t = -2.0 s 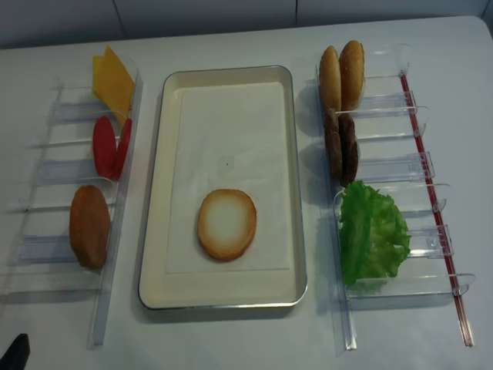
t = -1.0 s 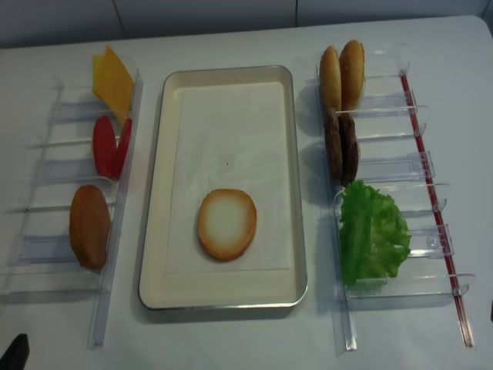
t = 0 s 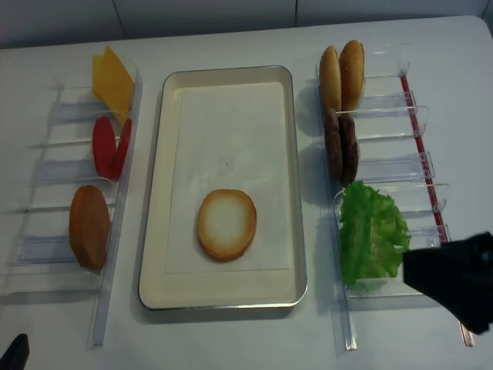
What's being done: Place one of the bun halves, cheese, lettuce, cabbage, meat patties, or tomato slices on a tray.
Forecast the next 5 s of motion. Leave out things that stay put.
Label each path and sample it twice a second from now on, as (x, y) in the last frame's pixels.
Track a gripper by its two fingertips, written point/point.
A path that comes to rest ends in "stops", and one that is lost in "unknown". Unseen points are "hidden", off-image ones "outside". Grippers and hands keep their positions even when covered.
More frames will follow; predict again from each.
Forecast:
round green lettuce leaf: (357, 233) (357, 233) (357, 233) (356, 233) (355, 233) (350, 218) (341, 191) (314, 169) (218, 202) (203, 219) (202, 226)
right gripper: (404, 276)/(406, 281) (371, 255)/(374, 261) (359, 237)/(364, 243) (353, 233)/(364, 236) (347, 229)/(365, 229) (342, 211)/(359, 209) (338, 183)/(350, 182) (314, 160)/(322, 160) (210, 180)/(219, 182) (196, 200)/(204, 200) (195, 209)/(204, 210)

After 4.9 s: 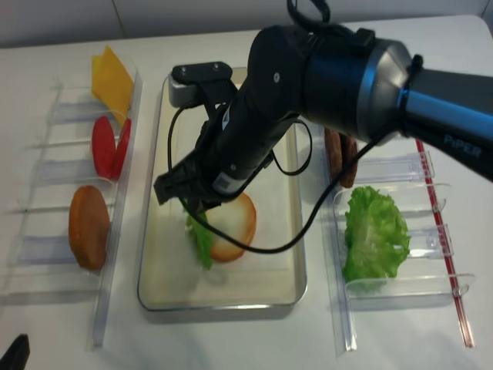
round green lettuce leaf: (200, 227) (214, 224) (216, 224) (221, 223) stops
right gripper: (191, 210)/(200, 210) (218, 204)/(227, 206) (217, 208)/(226, 211) (214, 213)/(231, 219) (223, 206)/(247, 212) (272, 202)/(296, 209) (348, 228)/(363, 239) (420, 264)/(426, 280) (468, 327)/(471, 339) (488, 353)/(488, 364) (489, 352)/(488, 363)

